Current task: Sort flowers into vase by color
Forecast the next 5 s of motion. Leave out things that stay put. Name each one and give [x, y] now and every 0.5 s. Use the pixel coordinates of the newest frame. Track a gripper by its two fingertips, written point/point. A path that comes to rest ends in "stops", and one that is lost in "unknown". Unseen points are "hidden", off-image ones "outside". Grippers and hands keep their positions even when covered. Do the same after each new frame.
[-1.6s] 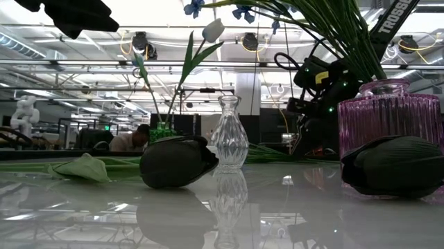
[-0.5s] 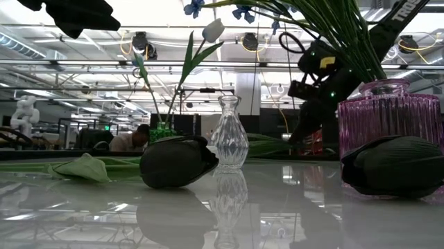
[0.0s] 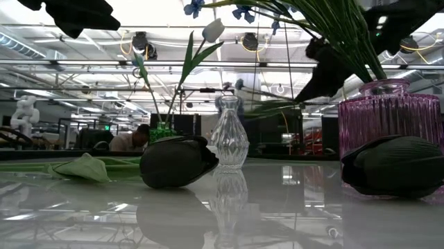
blue flower bunch with wrapped stem: [267, 107] [277, 125] [286, 143] [290, 152] [290, 154] [290, 154] hidden hidden hidden hidden hidden
robot's left gripper: [118, 26]/[109, 13] [120, 21]/[111, 7] outside outside outside outside outside outside outside outside outside
robot's right gripper: [295, 101]/[295, 101] [309, 27]/[309, 27] outside [321, 82]/[321, 82] [326, 139]/[325, 143] [324, 172]/[323, 171] [305, 121]/[305, 121] outside outside outside outside

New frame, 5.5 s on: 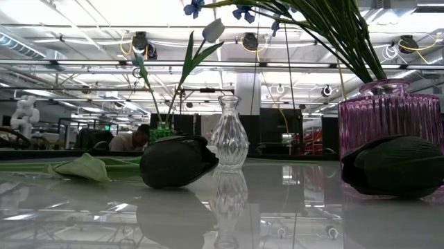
blue flower bunch with wrapped stem: hidden hidden hidden hidden hidden hidden [392, 25] [388, 35] [385, 42] [391, 40] [392, 40]

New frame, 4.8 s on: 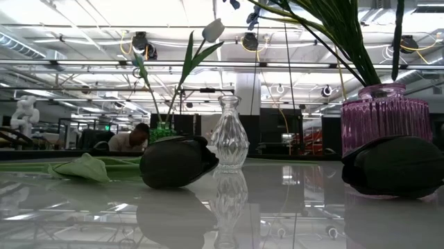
blue flower bunch with wrapped stem: [398, 38] [390, 42] [393, 43] [398, 43] [400, 43] stops
robot's left gripper: outside outside outside outside outside outside [101, 26]/[86, 20] [119, 93]/[114, 97] [118, 140]/[106, 143] [102, 165]/[91, 167] [95, 167]/[94, 167]
robot's right gripper: outside outside outside outside outside outside/[426, 23] [369, 55]/[364, 62] [322, 77]/[321, 80] [283, 118]/[284, 120] [271, 143]/[274, 145] [271, 143]/[273, 143]

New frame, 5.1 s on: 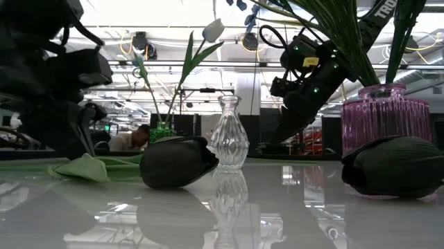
pale blue tulip: [97, 161] hidden hidden hidden [156, 24] [170, 41] [178, 56] [182, 65] [186, 71] [185, 82] [183, 94]
robot's left gripper: [93, 163]/[92, 163] [79, 64]/[78, 64] outside outside outside [174, 23]/[174, 23] [180, 45]/[180, 45] [183, 52]/[183, 52] [188, 58]/[189, 58] [184, 67]/[185, 67] [180, 76]/[182, 74]

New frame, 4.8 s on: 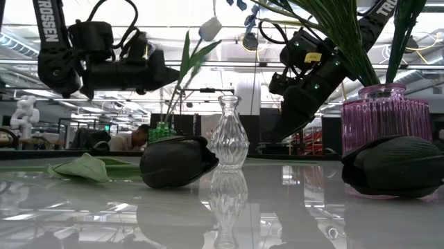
black tulip: [264, 160] [264, 160] [264, 160] [264, 160] [264, 160] [264, 160] [264, 160] [264, 149] [264, 139] hidden hidden
robot's left gripper: [181, 73]/[183, 72] [178, 75]/[181, 73] [160, 54]/[161, 51] [155, 52]/[154, 48] [150, 48]/[147, 43] [150, 48]/[147, 43] [148, 47]/[145, 42] [148, 49]/[144, 44] [148, 49]/[144, 44] [147, 41]/[144, 35] outside
robot's right gripper: [269, 140]/[271, 142] [270, 142]/[273, 143] [271, 143]/[273, 142] [274, 145]/[277, 147] [276, 153]/[279, 155] [290, 164]/[294, 164] [293, 169]/[296, 170] [294, 171]/[294, 171] [284, 143]/[284, 143] [297, 98]/[297, 98] [290, 7]/[290, 7]

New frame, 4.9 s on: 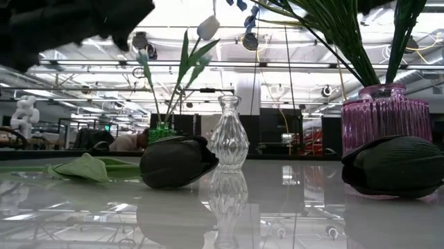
black tulip: hidden hidden hidden hidden hidden hidden [187, 15] [200, 27] [208, 39] [210, 44] [209, 46]
robot's left gripper: [153, 1]/outside outside outside outside outside outside outside outside outside [203, 13]/[203, 11] [207, 27]/[207, 26]
robot's right gripper: [293, 30]/[293, 30] outside outside outside outside outside outside outside outside outside outside

